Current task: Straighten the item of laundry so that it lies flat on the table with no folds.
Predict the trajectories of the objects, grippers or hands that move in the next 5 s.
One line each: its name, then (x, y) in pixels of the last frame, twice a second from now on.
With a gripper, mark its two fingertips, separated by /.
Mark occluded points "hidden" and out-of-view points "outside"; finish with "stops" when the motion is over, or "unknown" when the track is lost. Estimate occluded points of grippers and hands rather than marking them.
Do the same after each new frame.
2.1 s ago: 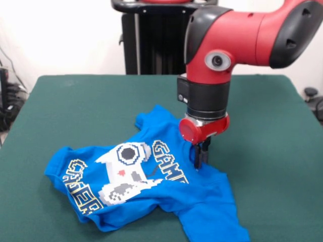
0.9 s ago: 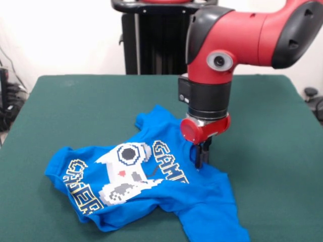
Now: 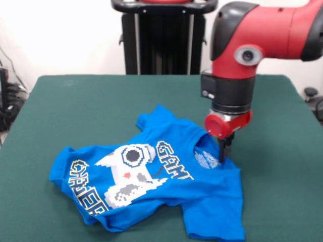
blue printed t-shirt: (152, 174) (166, 172) (173, 167) (179, 161) (185, 155) (192, 151) (197, 147) (201, 143) (204, 140) (210, 134) (217, 127)
gripper: (225, 161)/(225, 161) (241, 159)/(241, 159) (245, 155)/(245, 155) (243, 143)/(243, 143) (241, 131)/(241, 131) (244, 123)/(244, 123) (249, 116)/(249, 116) (250, 115)/(250, 115) (248, 113)/(248, 113) (251, 109)/(251, 109) (257, 97)/(257, 97)

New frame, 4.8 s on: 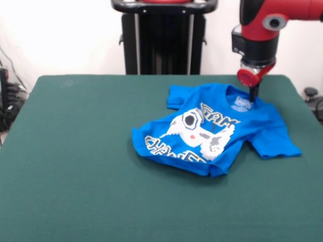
gripper: (255, 101)/(255, 101) (259, 97)/(259, 97) (258, 96)/(258, 96) (258, 96)/(258, 96) (260, 92)/(251, 100) (256, 91)/(248, 100) (254, 83)/(245, 91) (255, 69)/(245, 77) (222, 66)/(208, 70) (174, 55)/(157, 57) (152, 42)/(131, 43)

